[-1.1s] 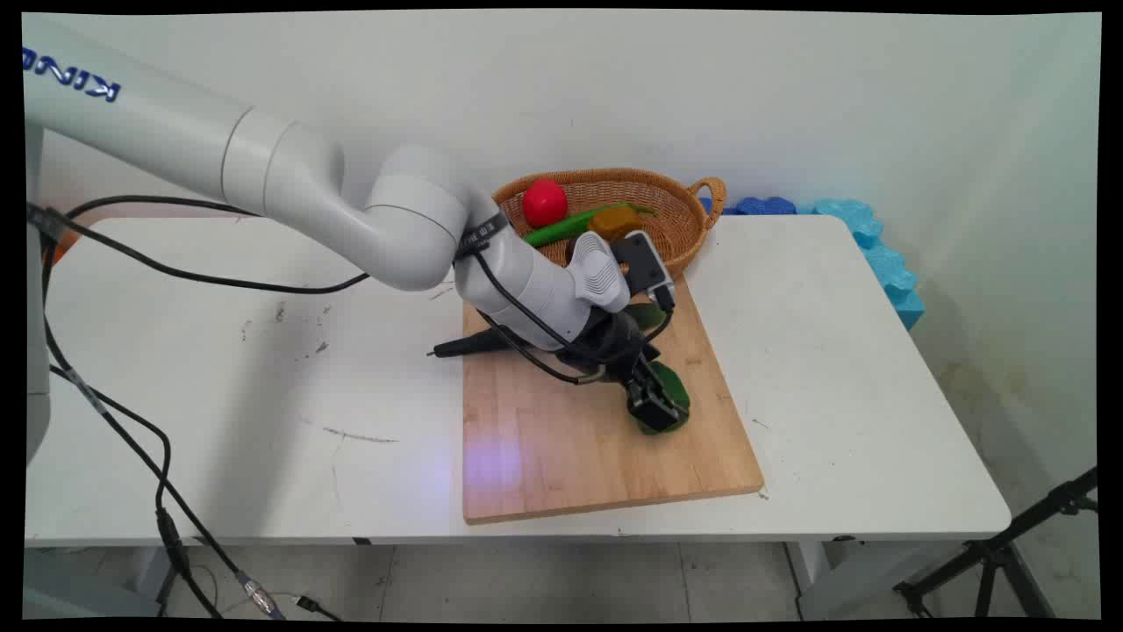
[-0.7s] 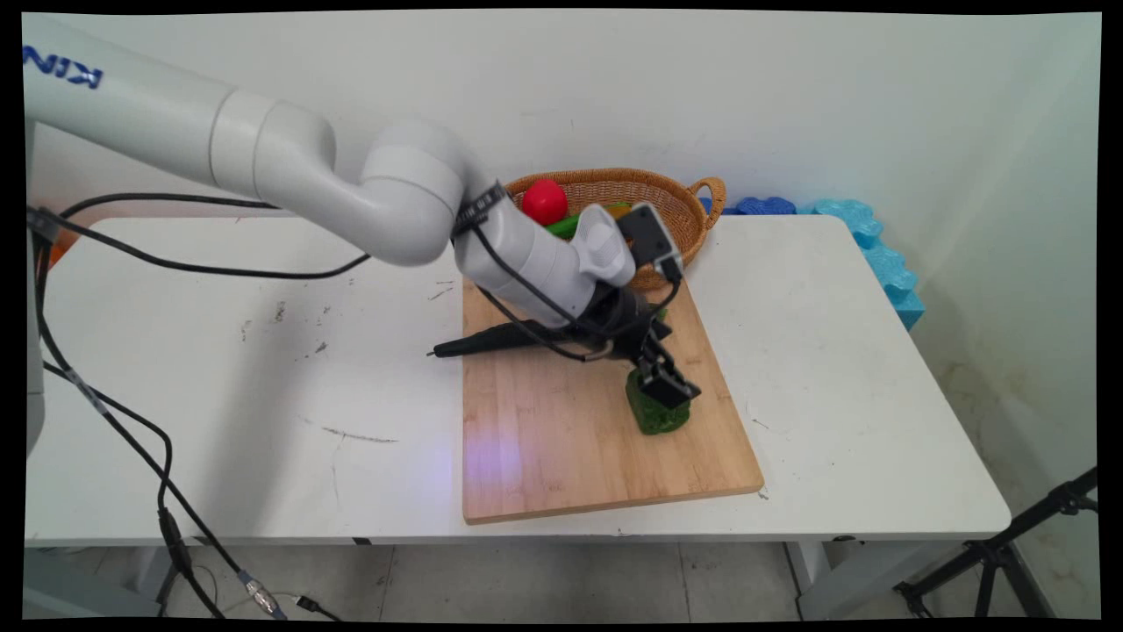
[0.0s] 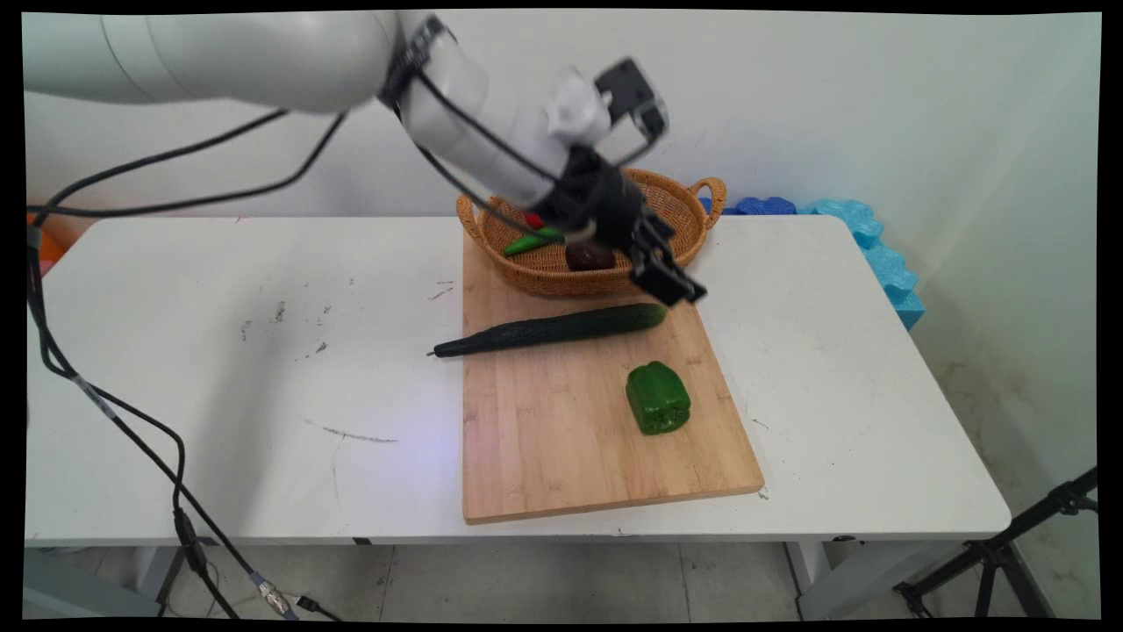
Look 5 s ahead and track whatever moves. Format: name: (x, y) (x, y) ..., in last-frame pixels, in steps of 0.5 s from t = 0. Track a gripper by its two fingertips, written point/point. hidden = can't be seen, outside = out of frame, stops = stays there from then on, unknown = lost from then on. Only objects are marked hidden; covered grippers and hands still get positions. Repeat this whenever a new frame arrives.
yellow bell pepper: (614, 223) (614, 223) (614, 223) (614, 223) (614, 223) (614, 223) (618, 223) (626, 214) (612, 184) (561, 237) (528, 313)
black robot gripper: (674, 304)/(700, 290) (652, 210)/(676, 202) (614, 156)/(632, 151) (586, 171)/(594, 163) (601, 204)/(606, 193) (627, 227)/(630, 211) (638, 232)/(637, 212) (643, 221)/(642, 204) (628, 193)/(630, 177) (572, 251)/(575, 227) (534, 329)/(540, 301)

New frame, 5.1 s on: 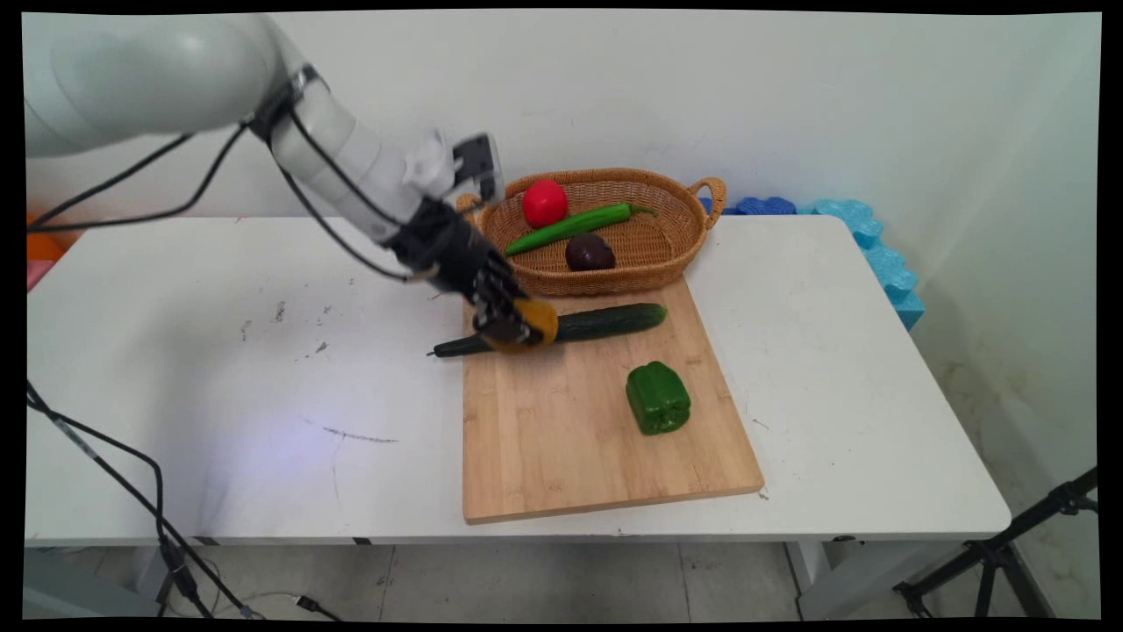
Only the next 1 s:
yellow bell pepper: (525, 325) (530, 381) (537, 404)
black robot gripper: (530, 341)/(537, 312) (536, 399)/(541, 366) (542, 425)/(544, 379)

